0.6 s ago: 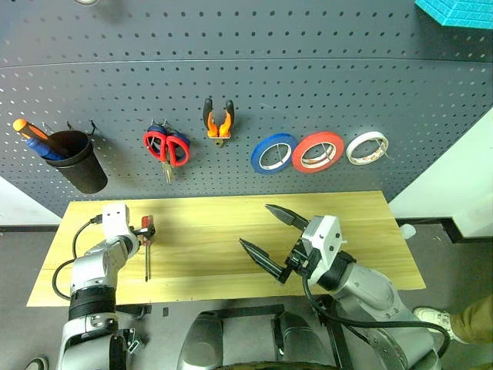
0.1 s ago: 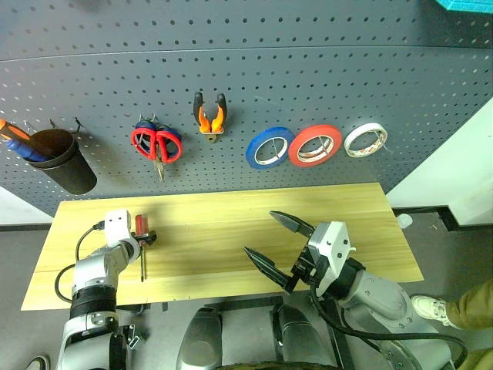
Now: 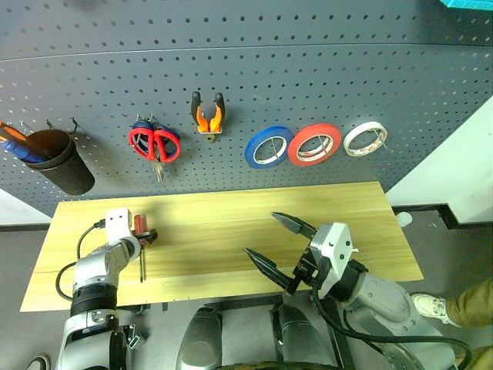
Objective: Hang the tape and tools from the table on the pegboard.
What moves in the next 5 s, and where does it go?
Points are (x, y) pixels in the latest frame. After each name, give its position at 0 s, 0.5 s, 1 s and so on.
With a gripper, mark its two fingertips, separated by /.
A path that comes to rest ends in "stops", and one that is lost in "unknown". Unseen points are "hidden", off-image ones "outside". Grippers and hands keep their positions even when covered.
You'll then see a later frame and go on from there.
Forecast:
red-handled screwdriver: (141, 238) (141, 237) (138, 240) (128, 243) (125, 193) (105, 141) (84, 89) (79, 68) (88, 62) (106, 73) (113, 98)
left gripper: (129, 237)/(156, 234) (135, 237)/(150, 234) (136, 240)/(143, 238) (126, 242)/(135, 241) (118, 184)/(133, 187) (96, 133)/(113, 136) (74, 81)/(93, 85) (67, 60)/(88, 63) (76, 55)/(96, 58) (97, 69)/(116, 71) (89, 75)/(121, 80)
right gripper: (245, 248)/(270, 213) (243, 248)/(269, 211) (242, 246)/(268, 210) (242, 241)/(266, 206) (239, 233)/(263, 200) (239, 214)/(265, 181) (239, 194)/(267, 163) stops

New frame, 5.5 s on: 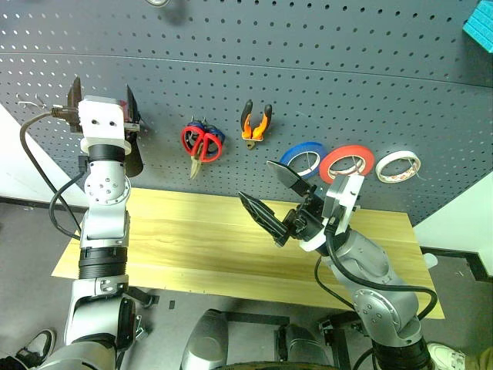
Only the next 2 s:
red-handled screwdriver: (120, 123) (128, 125) (136, 135) (127, 140) (117, 143)
left gripper: (78, 76)/(128, 84) (88, 62)/(147, 74) (167, 125)/(211, 146) (185, 201)/(213, 216) (187, 235)/(212, 248)
right gripper: (238, 192)/(267, 161) (238, 190)/(266, 158) (254, 193)/(280, 164) (283, 227)/(307, 205) (291, 252)/(313, 232)

